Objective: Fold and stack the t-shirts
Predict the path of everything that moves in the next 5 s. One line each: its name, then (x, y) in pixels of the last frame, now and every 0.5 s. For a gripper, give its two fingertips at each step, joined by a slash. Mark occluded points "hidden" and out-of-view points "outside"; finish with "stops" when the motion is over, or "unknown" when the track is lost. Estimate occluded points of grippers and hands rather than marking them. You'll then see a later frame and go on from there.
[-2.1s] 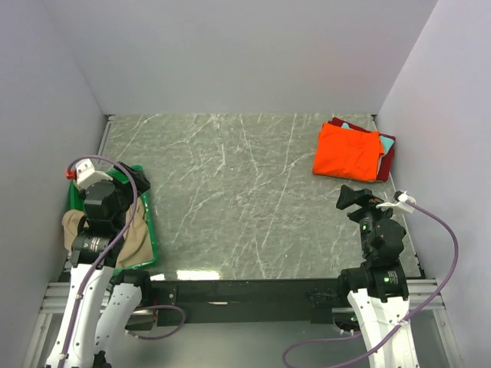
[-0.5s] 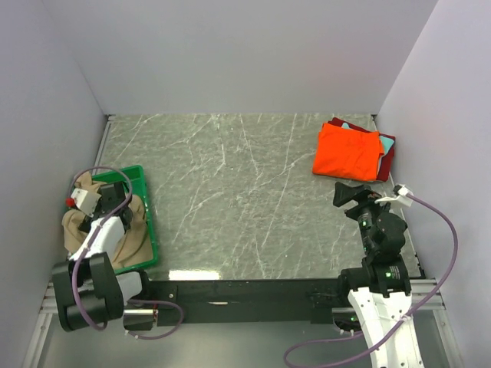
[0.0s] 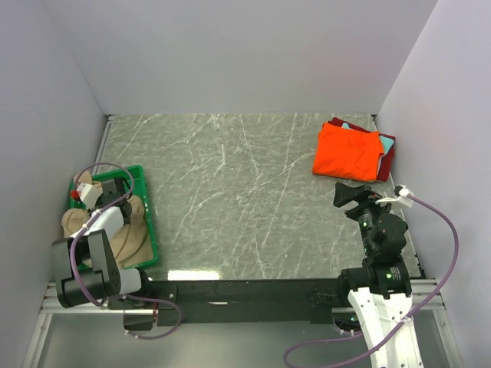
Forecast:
tan t-shirt: (110, 230) (108, 210) (127, 170) (184, 156) (228, 175) (238, 193) (238, 193) (238, 193) (238, 193) (238, 193) (245, 190)
robot's left gripper: (111, 219)/(113, 214) (101, 190)/(102, 190) (110, 148)/(111, 148) (171, 129)/(171, 129) (217, 146)/(228, 145) (202, 184)/(220, 181) (197, 204)/(213, 201) (205, 207)/(221, 203) (208, 210)/(218, 208) (213, 208)/(213, 208) (203, 181)/(203, 181)
robot's right gripper: (338, 182)/(357, 192) (338, 183)/(356, 192) (334, 184)/(352, 193) (331, 184)/(349, 193) (330, 185)/(348, 194) (320, 192)/(335, 200) (299, 199)/(315, 205) (285, 188)/(299, 193) (274, 184)/(288, 188) (279, 183)/(279, 183) (299, 162)/(299, 162)

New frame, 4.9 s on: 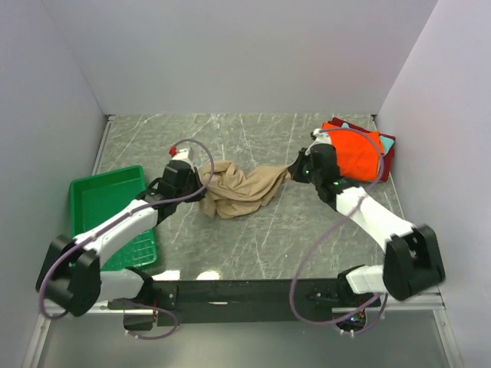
tan t-shirt: (240, 189) (259, 191) (255, 197) (255, 197) (255, 197) (255, 197) (252, 196) (250, 194) (241, 196) stops
robot's left gripper: (206, 190)/(206, 190) (201, 177)/(204, 177) (195, 207)/(207, 205) (208, 214)/(218, 212) (213, 214)/(220, 213) (219, 214)/(220, 214) (201, 192)/(201, 192) (167, 170)/(167, 170) (166, 182)/(166, 182) stops
robot's right gripper: (290, 168)/(290, 168) (324, 169)/(324, 169) (321, 196)/(321, 196) (320, 195)/(320, 195) (319, 195)/(319, 195) (319, 195)/(319, 195) (324, 193)/(324, 193) (322, 188)/(322, 188) (306, 210)/(321, 214) (306, 201)/(321, 207) (309, 202)/(319, 207)

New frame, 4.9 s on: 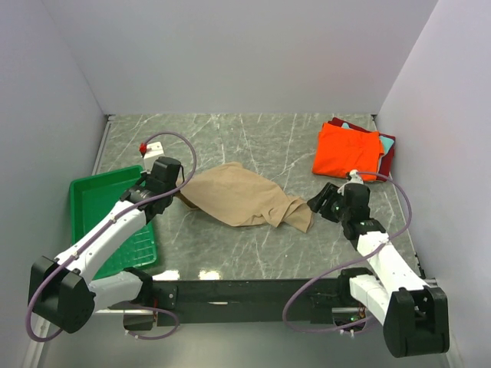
tan t-shirt: (241, 196) (241, 196) (241, 196) (244, 190) (247, 187) (246, 193) (246, 199) (268, 172) (293, 188) (264, 202) (249, 209)
robot's left gripper: (166, 185)/(166, 185) (166, 185)/(166, 185) (166, 185)/(166, 185) (164, 180)/(164, 180) (143, 134)/(143, 134) (100, 126)/(100, 126) (160, 126)/(160, 126) (129, 121)/(129, 121) (81, 128)/(81, 128) (158, 130)/(158, 130) (163, 149)/(182, 142)
robot's right gripper: (309, 202)/(320, 207) (307, 203)/(314, 207) (307, 205)/(308, 206) (317, 186)/(317, 186) (356, 141)/(356, 141) (423, 148)/(423, 148) (348, 97)/(348, 97) (382, 89)/(382, 89) (485, 107)/(485, 107) (348, 46)/(348, 46) (303, 122)/(318, 128)

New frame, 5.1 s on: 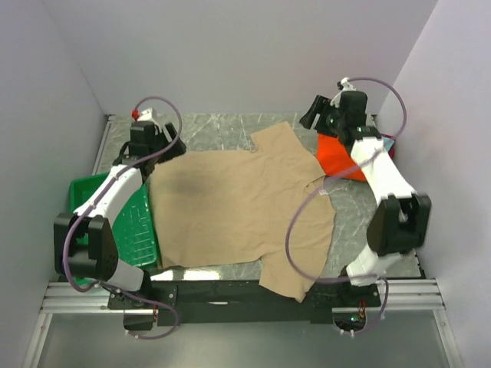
tan t-shirt: (247, 211) (247, 211) (248, 209) (249, 207) (250, 205) (250, 204) (250, 203) (250, 200) (252, 197) stops
robot's left gripper: (166, 154)/(185, 146) (173, 189)/(191, 182) (176, 195)/(193, 187) (180, 186)/(196, 179) (189, 182)/(206, 176) (180, 181)/(199, 175) (173, 189)/(192, 182) (176, 179)/(194, 173) (180, 172)/(198, 166) (182, 173)/(200, 167) (175, 190)/(194, 185)
robot's right gripper: (300, 121)/(316, 126) (284, 188)/(299, 193) (286, 197)/(301, 202) (292, 190)/(306, 196) (299, 191)/(314, 196) (291, 193)/(306, 197) (287, 200)/(301, 203) (291, 192)/(304, 197) (296, 188)/(308, 193) (298, 183)/(311, 188) (286, 201)/(300, 203)

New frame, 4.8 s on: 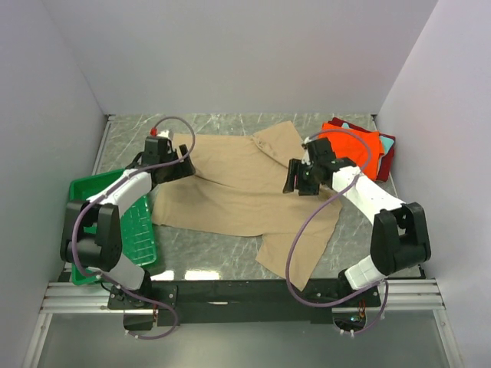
tan t-shirt: (253, 195) (253, 195) (254, 192) (255, 188) (257, 185) stops
robot's left gripper: (176, 176)/(195, 171) (177, 190)/(196, 184) (178, 182)/(197, 176) (181, 172)/(199, 167) (186, 165)/(204, 160) (171, 162)/(192, 156) (161, 191)/(177, 185) (156, 196)/(171, 190) (158, 196)/(168, 192) (158, 196)/(167, 193) (162, 195)/(163, 194)
robot's right gripper: (285, 191)/(299, 193) (285, 206)/(298, 208) (287, 199)/(301, 202) (292, 191)/(305, 195) (295, 186)/(308, 190) (296, 186)/(308, 189) (296, 189)/(308, 192) stops

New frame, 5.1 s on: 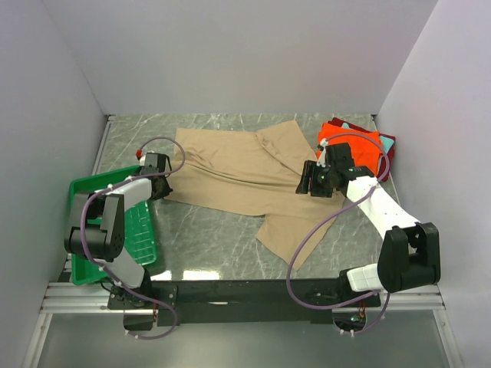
robot's left gripper: (162, 194)/(163, 194) (162, 192)/(162, 192) (165, 192)/(165, 192) (166, 191)/(166, 191) (166, 190)/(166, 190) (166, 191)/(166, 191) (162, 186)/(162, 186) (157, 192)/(157, 192) (157, 199)/(157, 199) (161, 204)/(161, 204) (166, 186)/(166, 186)
robot's right gripper: (297, 191)/(310, 194) (274, 227)/(287, 227) (281, 252)/(294, 254) (296, 268)/(307, 271) (292, 268)/(301, 270) (296, 270)/(296, 270) (297, 269)/(297, 269) (298, 278)/(298, 278) (298, 285)/(298, 285) (298, 270)/(298, 270) (302, 230)/(302, 230)

